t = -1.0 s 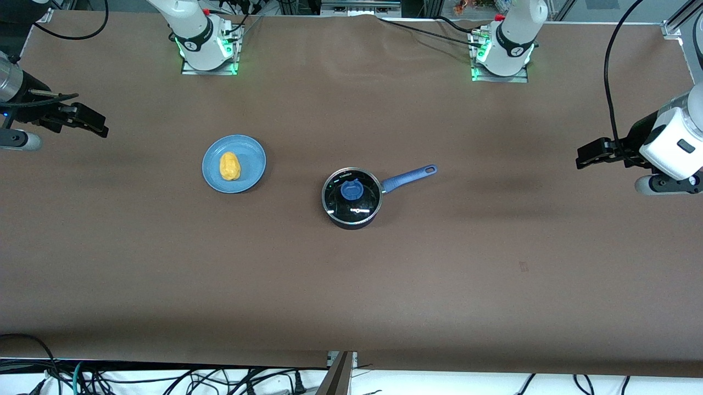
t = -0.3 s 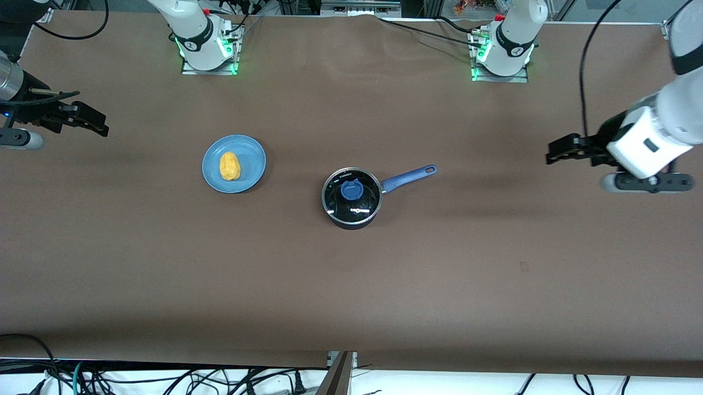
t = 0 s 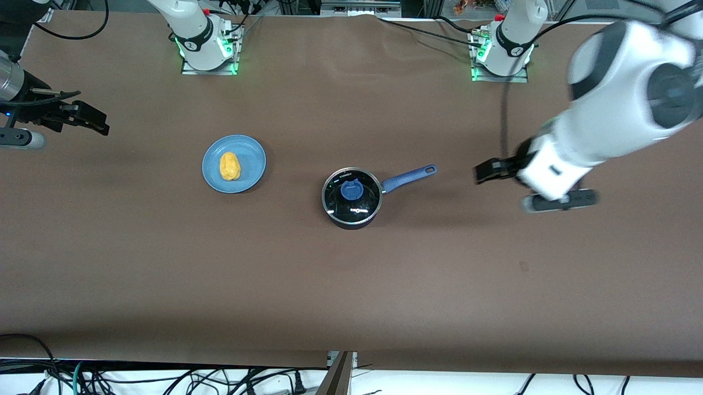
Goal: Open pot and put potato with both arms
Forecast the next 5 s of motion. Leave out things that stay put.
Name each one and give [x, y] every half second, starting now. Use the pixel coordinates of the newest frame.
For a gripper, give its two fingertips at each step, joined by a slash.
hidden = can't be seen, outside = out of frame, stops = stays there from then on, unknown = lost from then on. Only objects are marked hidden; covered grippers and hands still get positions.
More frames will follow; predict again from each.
glass lid with blue knob: [351, 195] [351, 195] [351, 195] [352, 196] [355, 200] [359, 204] [435, 225] [535, 234] [570, 231] stops
robot's left gripper: [479, 179]/[517, 176] [368, 194]/[402, 187] [344, 194]/[375, 185] [336, 193]/[366, 184] [341, 194]/[361, 188] [344, 199]/[365, 192] [426, 223]/[451, 222] [538, 228]/[562, 232] [570, 225]/[592, 232] [565, 223]/[586, 229] [575, 212]/[606, 219]
robot's right gripper: [63, 128]/[106, 132] [63, 127]/[106, 131] [64, 127]/[106, 130] [64, 126]/[107, 129] [64, 126]/[107, 129] [64, 125]/[107, 129] [66, 124]/[108, 127] [119, 135]/[157, 134] [177, 163]/[209, 159] [208, 168]/[236, 164] [216, 171]/[242, 167]

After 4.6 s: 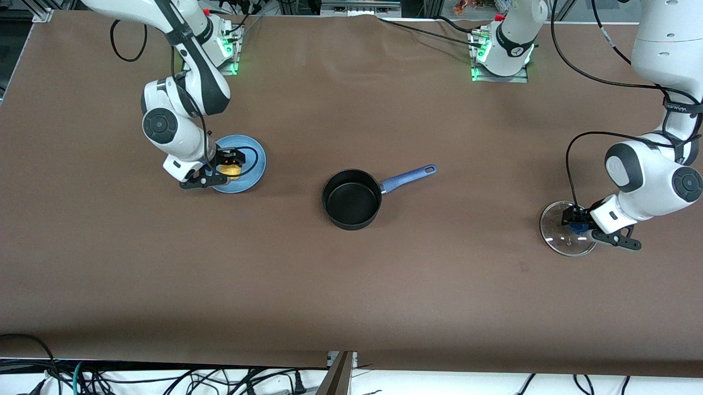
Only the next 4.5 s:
yellow potato: [230, 166] [230, 166] [231, 166] [251, 166] [323, 184] [352, 204] [357, 204] stops
robot's left gripper: [564, 223]/[586, 229] [581, 203]/[614, 210] [581, 169]/[621, 172] [578, 153]/[619, 154] [581, 155]/[622, 155] [584, 158]/[625, 158] [584, 158]/[625, 158] [582, 160]/[624, 160] [583, 160]/[624, 160] [587, 160]/[629, 160]
robot's right gripper: [210, 168]/[238, 165] [220, 171]/[241, 168] [219, 172]/[238, 170] [239, 169]/[261, 170] [318, 188]/[339, 190] [342, 206]/[360, 210] [343, 201]/[368, 205] [331, 198]/[360, 202] [251, 188]/[287, 195] [159, 181]/[199, 186]

